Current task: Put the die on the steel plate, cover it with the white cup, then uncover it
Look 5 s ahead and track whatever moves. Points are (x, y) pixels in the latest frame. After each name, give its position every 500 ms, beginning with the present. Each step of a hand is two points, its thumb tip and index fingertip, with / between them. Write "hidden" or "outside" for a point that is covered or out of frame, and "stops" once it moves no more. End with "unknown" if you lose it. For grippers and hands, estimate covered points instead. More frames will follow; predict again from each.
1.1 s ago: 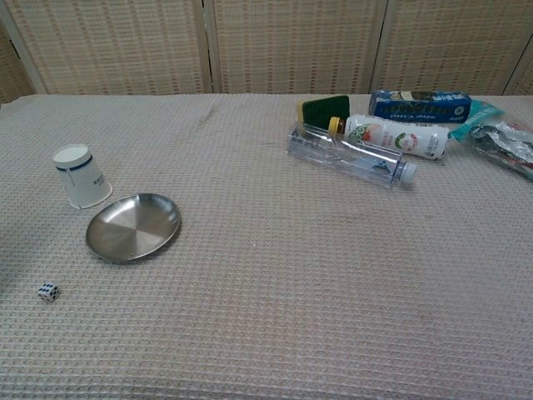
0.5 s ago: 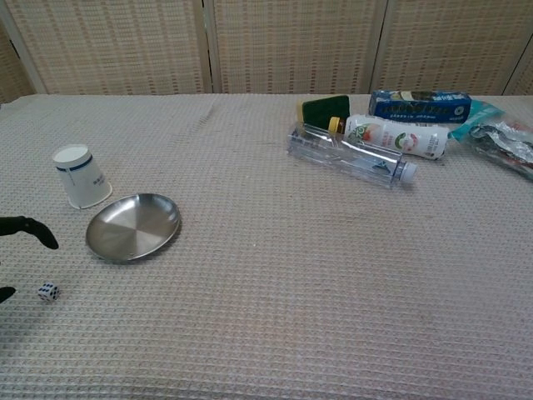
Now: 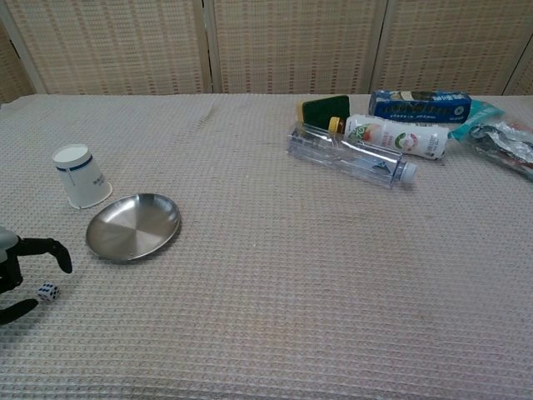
white die: (48, 292) (48, 292) (48, 292) (58, 268) (90, 228) (125, 221) (143, 227) stops
robot hand: (37, 302)/(69, 272) (38, 302)/(61, 282) (44, 301)/(60, 286) (57, 276)/(68, 263) (89, 235)/(99, 222) (122, 224)/(132, 210) (111, 207)/(133, 172) (68, 178)/(98, 115) (71, 182)/(97, 130) (82, 181)/(103, 148) (81, 177)/(94, 164)

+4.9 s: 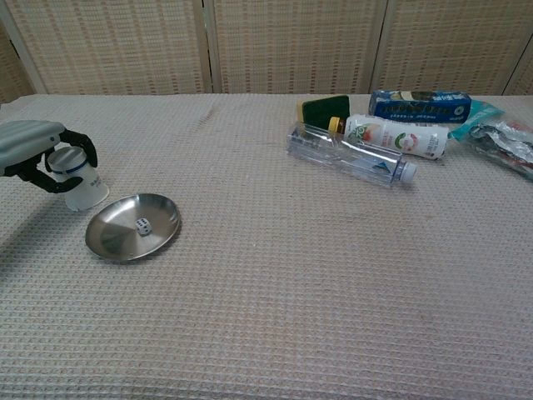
white die: (143, 227) (143, 227) (143, 227) hidden hidden hidden (125, 226) hidden hidden (112, 217) (112, 217)
white paper cup: (78, 179) (73, 170) (101, 183) (125, 213) (109, 211) (114, 209) (112, 199) (108, 199) (111, 202) (68, 200) (23, 211)
round steel plate: (133, 227) (133, 227) (133, 227) (133, 227) (123, 223) stops
robot hand: (82, 179)/(95, 166) (78, 168)/(91, 158) (105, 182)/(121, 171) (130, 213)/(146, 202) (115, 210)/(129, 199) (120, 209)/(135, 197) (119, 197)/(133, 187) (116, 196)/(129, 187) (118, 200)/(133, 190) (75, 198)/(91, 186) (29, 210)/(48, 188)

